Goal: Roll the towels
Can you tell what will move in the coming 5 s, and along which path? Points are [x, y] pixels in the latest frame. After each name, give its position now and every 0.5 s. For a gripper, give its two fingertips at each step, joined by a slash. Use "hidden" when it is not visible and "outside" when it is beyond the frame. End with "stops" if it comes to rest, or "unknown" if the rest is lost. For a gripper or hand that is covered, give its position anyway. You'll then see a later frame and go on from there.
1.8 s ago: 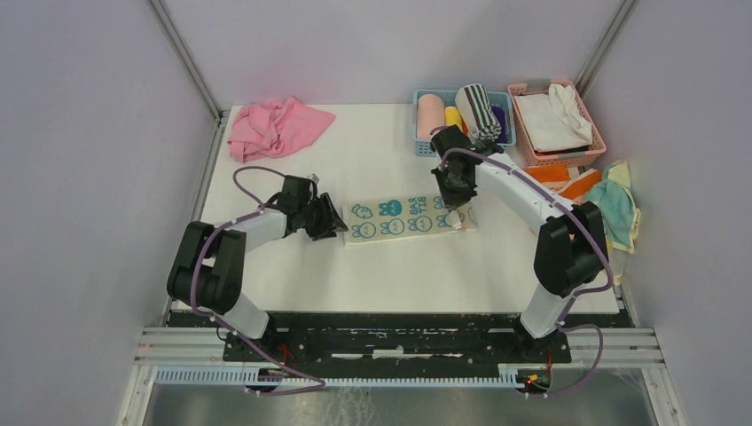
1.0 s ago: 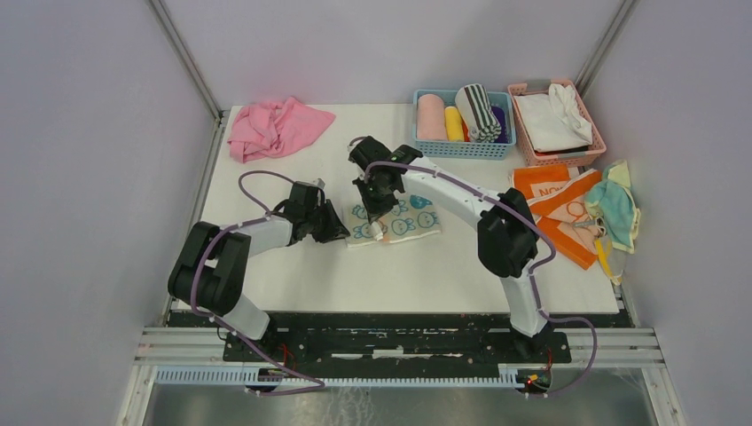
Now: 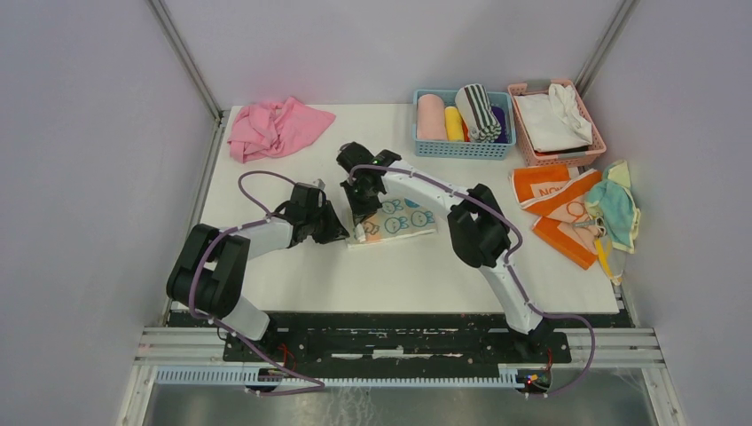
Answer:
robot's left gripper: [345, 235]/[348, 234] [329, 236]/[340, 232] [363, 217]/[373, 215] [350, 231]/[354, 229] [357, 204]/[365, 199] [346, 218]/[353, 213] [371, 189]/[386, 185] [341, 204]/[361, 199] [358, 211]/[368, 208] [358, 193]/[376, 189] [303, 214]/[328, 200]
robot's right gripper: [356, 223]/[357, 222] [355, 219]/[366, 217] [407, 210]/[417, 212] [412, 215]/[419, 219] [408, 180]/[415, 185] [413, 200]/[419, 205] [409, 255]/[418, 256] [413, 243]/[426, 243] [398, 258]/[403, 257] [398, 262]/[413, 254] [382, 259]/[391, 242]

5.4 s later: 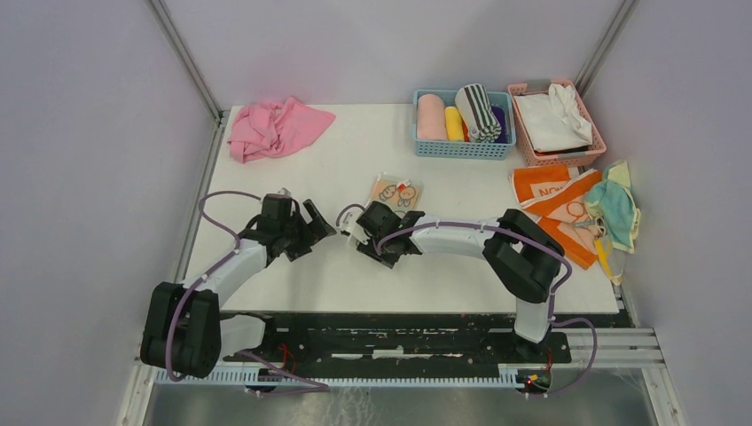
cream towel with bunny print: [387, 217] [385, 220] [383, 223] [374, 231] [372, 230] [374, 227] [375, 228] [377, 228] [384, 219] stops
robot's left gripper: [312, 248]/[335, 231] [332, 251]/[352, 232] [344, 250]/[355, 237] [345, 245]/[346, 244] [319, 250]/[336, 233] [333, 257]/[347, 243] [345, 245]/[350, 241] stops
robot's right gripper: [385, 260]/[389, 250] [379, 262]/[379, 262] [374, 264]/[374, 264] [372, 267]/[372, 267] [371, 265]/[371, 265] [371, 264]/[371, 264] [372, 260]/[373, 261] [368, 256]/[376, 249] [365, 262]/[370, 252] [370, 262]/[375, 252] [371, 254]/[371, 254]

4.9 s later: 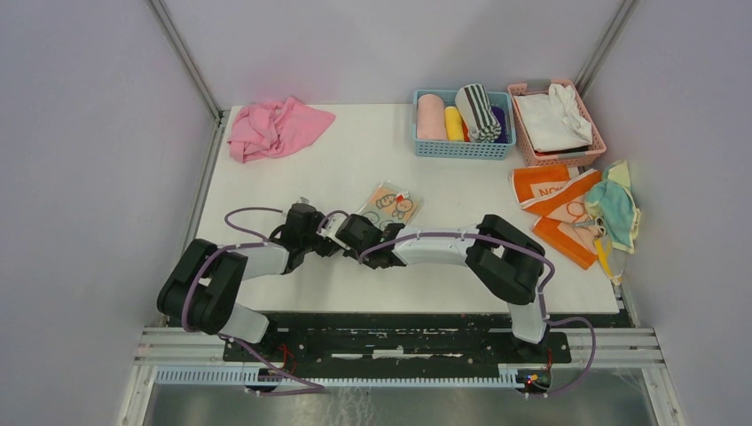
cream towel with bunny print: [383, 218] [374, 228] [367, 236] [370, 233] [377, 231] [384, 227] [386, 224] [384, 225] [371, 238] [361, 244] [362, 242]
robot's left gripper: [347, 242]/[352, 237] [327, 256]/[340, 240] [325, 262]/[340, 245] [336, 245]/[348, 234] [353, 238]/[360, 231] [358, 237]/[362, 233] [356, 237]/[360, 233] [355, 238]/[359, 234] [334, 257]/[343, 248] [317, 260]/[333, 244] [323, 263]/[339, 249]
robot's right gripper: [371, 254]/[372, 253] [363, 264]/[363, 264] [362, 260]/[362, 260] [366, 255]/[366, 255] [369, 256]/[369, 256] [378, 253]/[390, 249] [365, 263]/[375, 250] [369, 258]/[375, 249] [364, 267]/[364, 267] [356, 270]/[356, 270] [358, 263]/[358, 263]

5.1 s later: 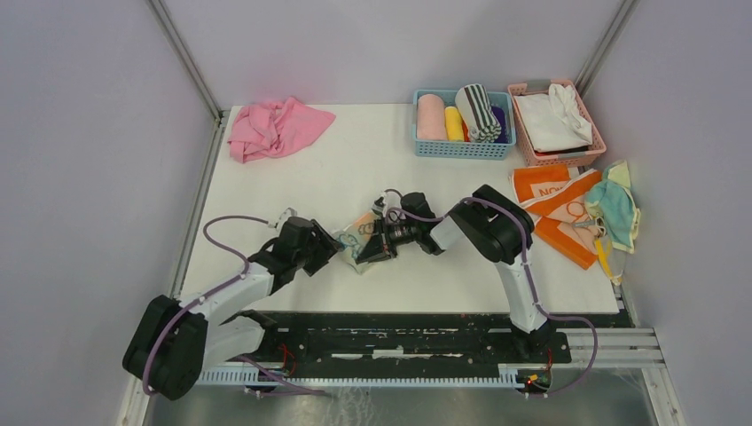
robot's left gripper: [327, 259]/[341, 245] [342, 246]/[351, 238] [344, 244]/[352, 237] [344, 244]/[353, 237] [345, 244]/[353, 237] [324, 261]/[339, 248] [319, 265]/[336, 250] [331, 244]/[348, 230] [338, 243]/[344, 239] [323, 243]/[339, 230] [333, 253]/[348, 241]
robot's right gripper: [359, 262]/[359, 262] [365, 258]/[370, 259] [363, 266]/[376, 252] [358, 265]/[365, 252] [369, 255]/[371, 251] [357, 270]/[357, 270] [358, 265]/[358, 265] [364, 263]/[364, 263] [368, 261]/[368, 261] stops

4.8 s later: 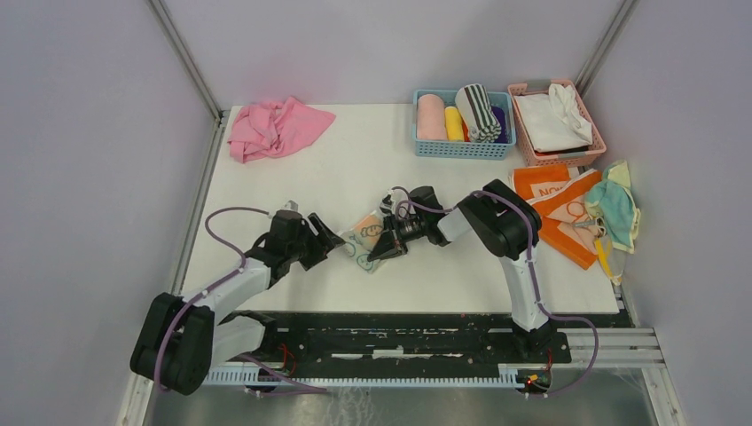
cream towel with bunny print: [369, 241] [375, 242] [379, 242] [380, 239] [382, 237] [376, 245] [374, 251] [378, 250] [383, 248] [384, 244] [386, 238]
robot's left gripper: [327, 255]/[343, 241] [348, 248]/[359, 239] [353, 246]/[363, 238] [353, 246]/[362, 238] [353, 246]/[362, 238] [341, 257]/[352, 247] [327, 260]/[344, 244] [340, 260]/[357, 245] [355, 250]/[366, 240] stops
robot's right gripper: [371, 260]/[371, 260] [375, 261]/[376, 262] [380, 259]/[391, 256] [369, 268]/[383, 251] [369, 268]/[377, 254] [371, 263]/[371, 263] [364, 266]/[364, 266] [379, 262]/[379, 262] [385, 259]/[388, 259] [384, 263]/[397, 250] [379, 274]/[386, 258]

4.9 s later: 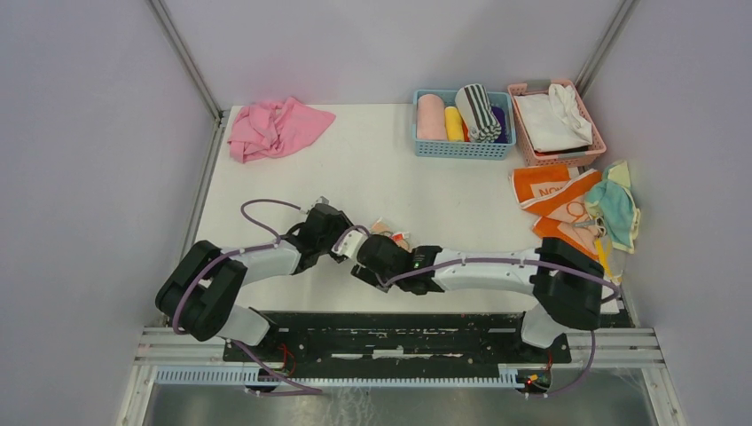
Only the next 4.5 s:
cream towel with bunny print: [385, 239] [386, 233] [385, 230] [383, 228] [372, 239] [359, 253] [358, 251] [360, 250] [363, 249] hidden
robot's left gripper: [358, 249]/[369, 240] [357, 249]/[368, 239] [357, 247]/[369, 238] [357, 244]/[369, 235] [350, 244]/[365, 232] [325, 255]/[345, 240] [326, 262]/[344, 244] [343, 247]/[354, 234] stops
robot's right gripper: [376, 274]/[385, 256] [384, 268]/[391, 252] [385, 263]/[393, 242] [384, 260]/[390, 241] [382, 244]/[382, 244] [362, 260]/[362, 260] [361, 256]/[361, 256] [362, 256]/[362, 256] [368, 248]/[380, 243] [353, 266]/[365, 243]

